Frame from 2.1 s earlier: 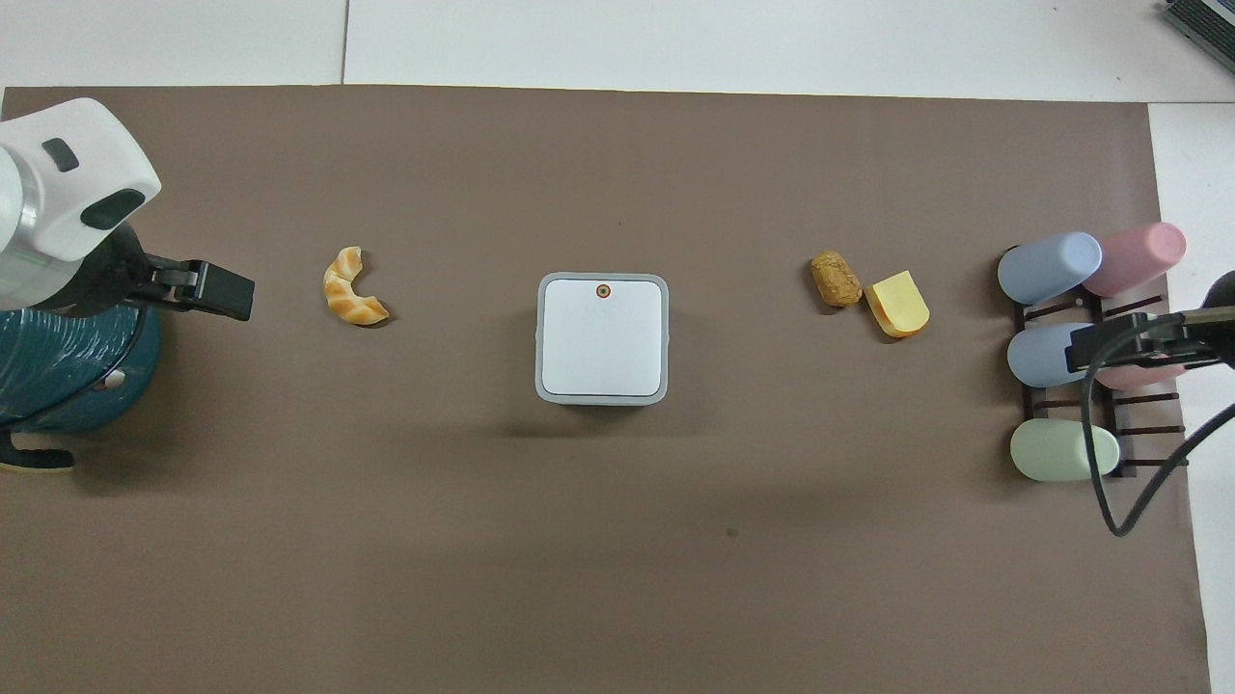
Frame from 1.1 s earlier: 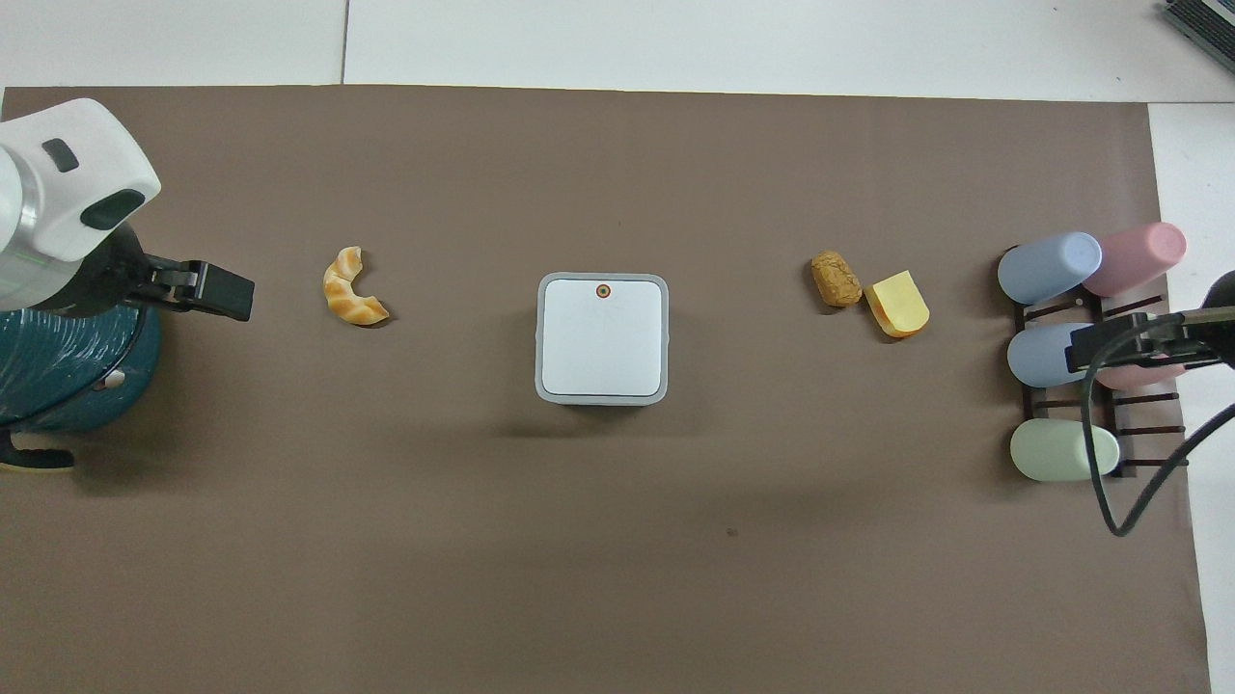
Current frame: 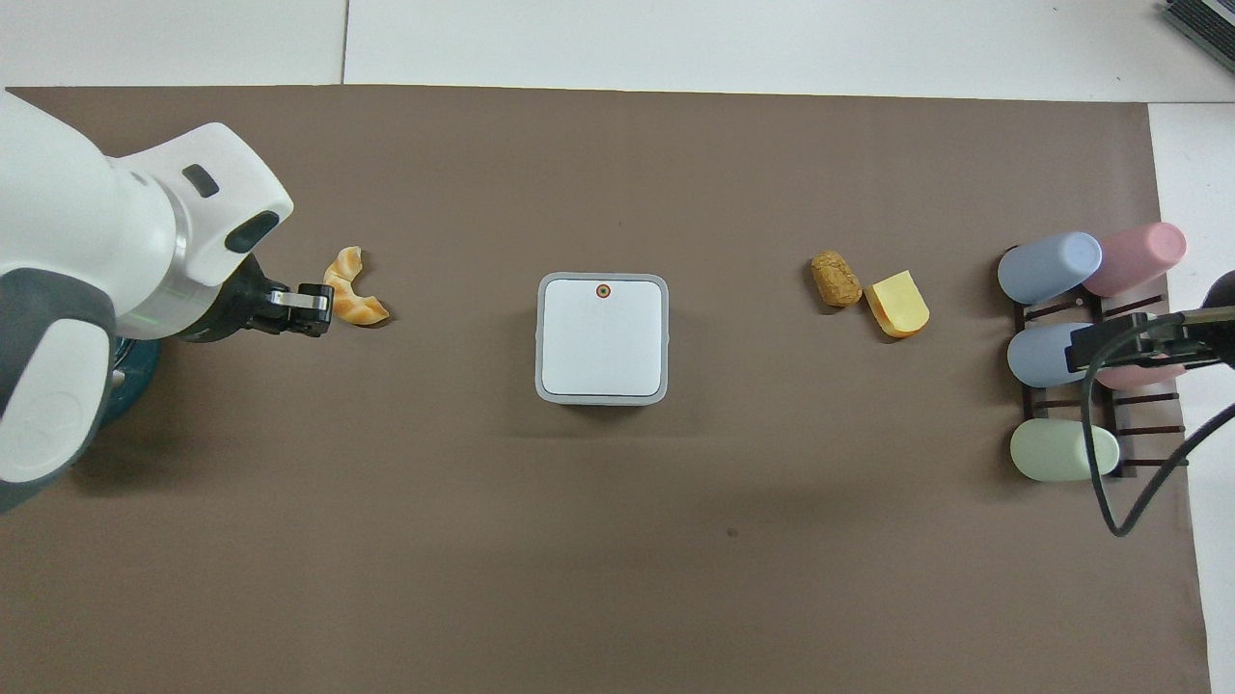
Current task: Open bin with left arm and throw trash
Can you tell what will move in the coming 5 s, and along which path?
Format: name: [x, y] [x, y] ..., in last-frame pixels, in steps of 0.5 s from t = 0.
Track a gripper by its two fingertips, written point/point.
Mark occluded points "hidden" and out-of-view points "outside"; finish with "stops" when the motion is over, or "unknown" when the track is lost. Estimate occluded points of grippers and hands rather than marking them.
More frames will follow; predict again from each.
white bin lid: [602, 337] [602, 337] [602, 337] [602, 337] [602, 337] [602, 337] [602, 337] [602, 337] [602, 339] [602, 346] [602, 376]
robot's left gripper: [316, 322]/[275, 320] [393, 322]/[392, 322] [497, 304]/[496, 304] [553, 287]/[552, 288] [577, 278]/[576, 279] [599, 285]/[598, 286] [609, 304]/[608, 304] [611, 310]/[611, 310] [611, 308]/[610, 309] [561, 285]/[560, 285] [451, 261]/[450, 261]
robot's right gripper: [1187, 355]/[1078, 358] [1187, 355]/[1078, 358] [1191, 335]/[1082, 338] [1192, 339]/[1084, 339] [1204, 346]/[1096, 338] [1190, 339]/[1082, 332] [1056, 268]/[966, 270] [947, 264]/[882, 289] [926, 278]/[873, 312] [906, 297]/[880, 314] [895, 287]/[890, 289]

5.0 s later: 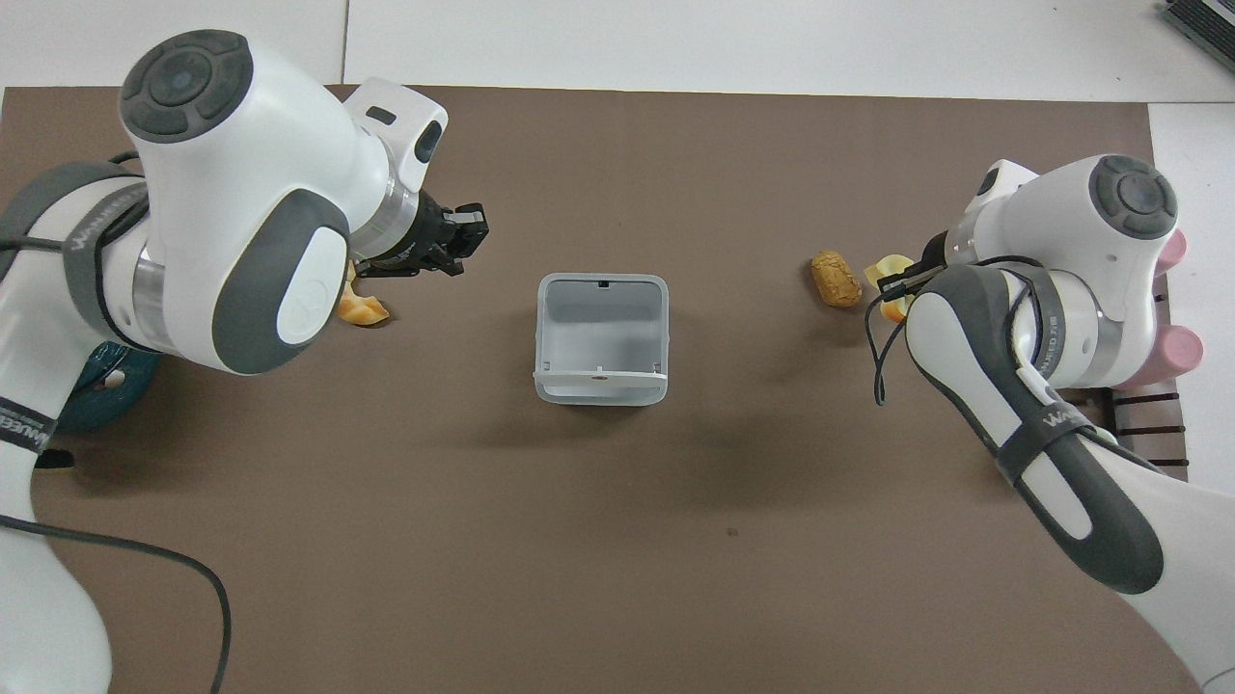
croissant: [351, 289] [351, 289] [351, 289] [354, 289] [362, 287] [365, 275] [401, 260] [502, 274] [584, 313] [591, 346] [578, 355]
yellow bread wedge: [895, 287] [794, 281] [667, 297] [613, 325] [613, 334] [625, 343] [614, 349] stops
robot's left gripper: [454, 262]/[453, 262] [394, 240]/[349, 250] [371, 249]/[314, 261] [364, 258]/[313, 268] [360, 277]/[338, 282] [350, 267]/[344, 268] [374, 240]/[368, 241] [485, 264]/[479, 266] [572, 298]/[567, 300] [588, 327]/[570, 334] [582, 307]/[533, 325]
robot's right gripper: [896, 288]/[891, 289] [788, 283]/[782, 284] [659, 295]/[653, 295] [616, 324]/[609, 324] [620, 332]/[585, 332] [642, 330]/[568, 329] [644, 321]/[569, 314] [793, 230]/[719, 232] [870, 231]/[812, 270] [852, 247]/[807, 292] [862, 262]/[818, 305]

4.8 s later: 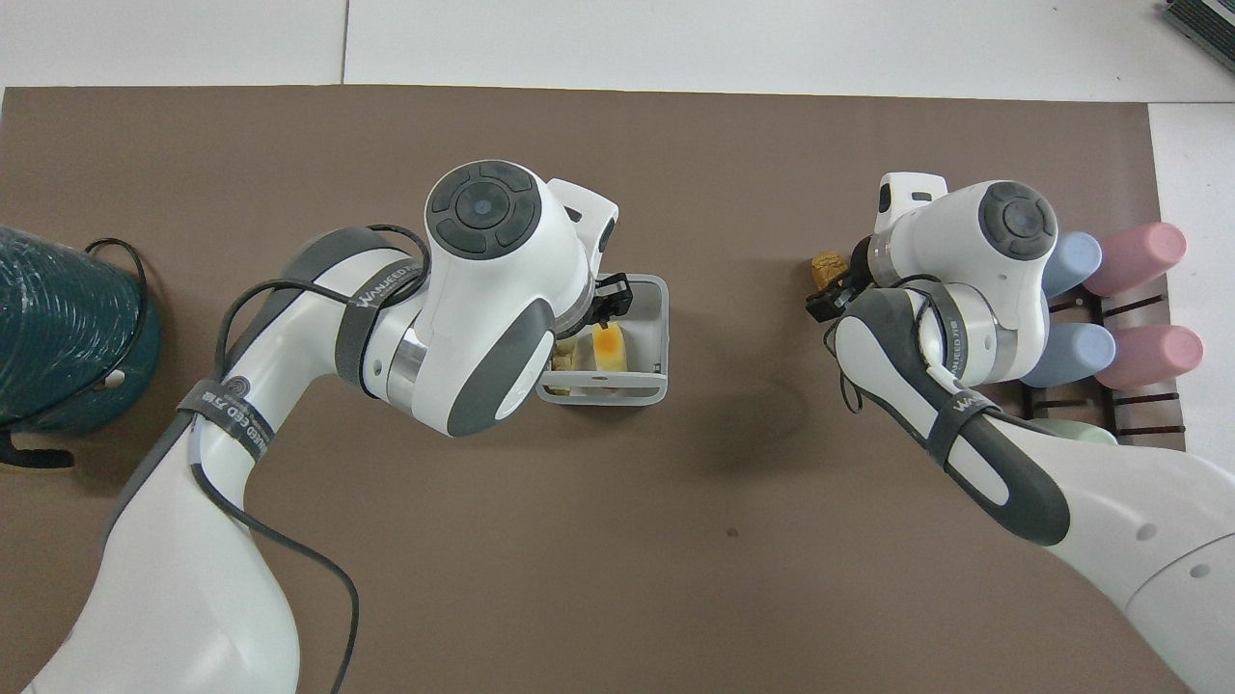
brown bread roll: [834, 280] [834, 279] [839, 268] [777, 260] [702, 279] [635, 294] [593, 332] [575, 350] stops
robot's left gripper: [600, 317]/[552, 334] [528, 288]/[477, 307] [386, 286]/[326, 292] [259, 311]/[184, 308] [261, 319]/[160, 312] [266, 305]/[165, 299] [268, 305]/[167, 298] [269, 299]/[169, 292] stops
robot's right gripper: [858, 259]/[815, 302] [855, 265]/[816, 303] [852, 266]/[829, 282] [791, 267]/[762, 282] [666, 302]/[633, 308] [618, 321]/[587, 326] [634, 327]/[566, 337] [748, 242]/[670, 249] [963, 201]/[870, 201] [1161, 260]/[1052, 260] outside/[1158, 327]

